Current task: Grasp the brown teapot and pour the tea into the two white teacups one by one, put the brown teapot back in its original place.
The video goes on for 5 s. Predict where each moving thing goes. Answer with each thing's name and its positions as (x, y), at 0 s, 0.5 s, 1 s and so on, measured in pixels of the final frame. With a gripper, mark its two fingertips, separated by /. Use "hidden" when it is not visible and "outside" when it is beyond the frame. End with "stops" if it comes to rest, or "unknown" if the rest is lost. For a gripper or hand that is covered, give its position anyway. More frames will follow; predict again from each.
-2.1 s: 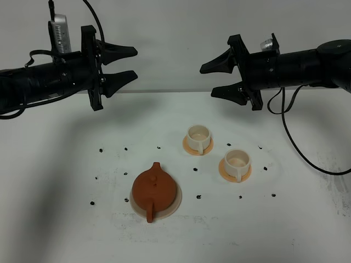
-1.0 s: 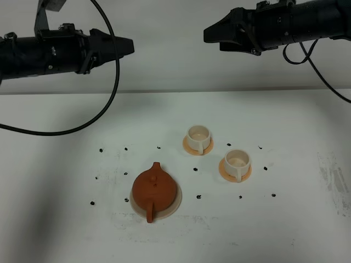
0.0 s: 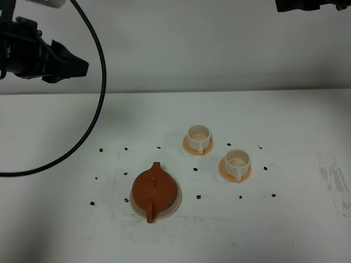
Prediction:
left gripper: (85, 66)/(88, 70) (60, 76)/(50, 91) (55, 105)/(48, 123) (54, 110)/(48, 129) (59, 120)/(54, 140) (78, 145)/(74, 159) (109, 159)/(105, 174) (118, 168)/(112, 184) (116, 175)/(110, 190) (120, 181)/(114, 196) (140, 209)/(133, 229)
right gripper: (276, 1)/(278, 8) (302, 11)/(304, 19) (339, 5)/(340, 15) outside outside outside outside outside outside outside outside

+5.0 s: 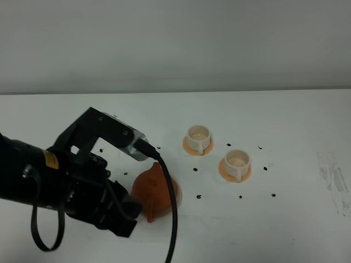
left gripper: (140, 209)/(133, 229) (117, 185)/(135, 209) (115, 202)/(138, 220) (104, 212)/(128, 217) (106, 204)/(139, 207) (113, 200)/(146, 203) (114, 199)/(147, 202) (117, 200)/(149, 202) (119, 200)/(152, 202) (125, 202)/(157, 204) (131, 204)/(160, 205)

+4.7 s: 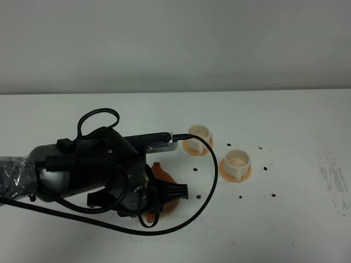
brown teapot: (154, 191) (154, 191) (154, 191) (155, 191) (155, 191) (155, 191) (155, 191) (153, 187) (151, 181) (154, 161) (165, 140)
left gripper: (128, 203)/(159, 204) (132, 204)/(161, 205) (136, 205)/(161, 206) (140, 206)/(159, 207) (145, 207)/(156, 207) (148, 207)/(156, 207) (148, 208)/(156, 208) (146, 205)/(154, 205) (143, 199)/(150, 200) (139, 175)/(145, 178) (146, 151)/(152, 156)

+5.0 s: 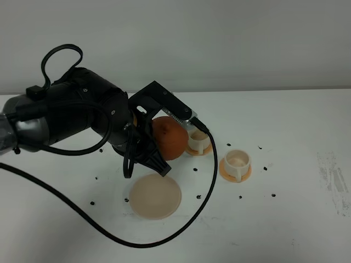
brown teapot: (166, 138) (187, 141) (191, 136) (198, 135) (203, 138) (202, 144) (204, 138) (208, 138) (208, 137) stops
left gripper: (147, 149)/(152, 154) (165, 149)/(169, 154) (167, 142)/(170, 148) (173, 139)/(176, 145) (177, 138)/(179, 144) (176, 139)/(176, 146) (181, 130)/(180, 136) (186, 126)/(184, 133) (188, 124)/(185, 130) (190, 122)/(187, 128) (191, 118)/(188, 124)

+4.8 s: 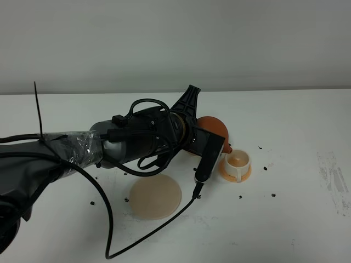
brown teapot: (209, 136) (210, 132) (210, 130) (210, 130) (212, 129) (214, 127) (213, 126) (213, 125) (214, 125) (216, 128) (220, 134)
left gripper: (191, 120)/(188, 126) (192, 115)/(189, 121) (193, 113)/(190, 119) (195, 112)/(191, 117) (198, 110)/(194, 115) (200, 108)/(196, 113) (201, 106)/(196, 111) (201, 105)/(196, 109) (203, 105)/(198, 109) (202, 109)/(198, 114) (202, 118)/(198, 123)

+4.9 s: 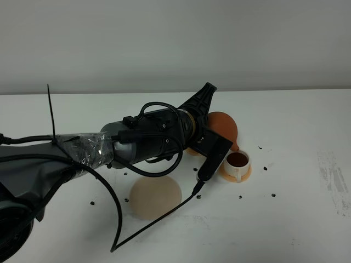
brown teapot: (218, 131) (227, 149) (236, 167) (240, 183) (240, 198) (238, 205) (240, 189) (197, 153) (164, 131) (150, 118) (159, 117)
left gripper: (202, 114)/(197, 119) (205, 138)/(203, 145) (208, 163)/(208, 170) (211, 181)/(212, 188) (212, 196)/(214, 203) (211, 202)/(213, 208) (213, 189)/(214, 195) (171, 157)/(174, 163) (140, 137)/(144, 142) (128, 124)/(131, 130) (136, 120)/(138, 126)

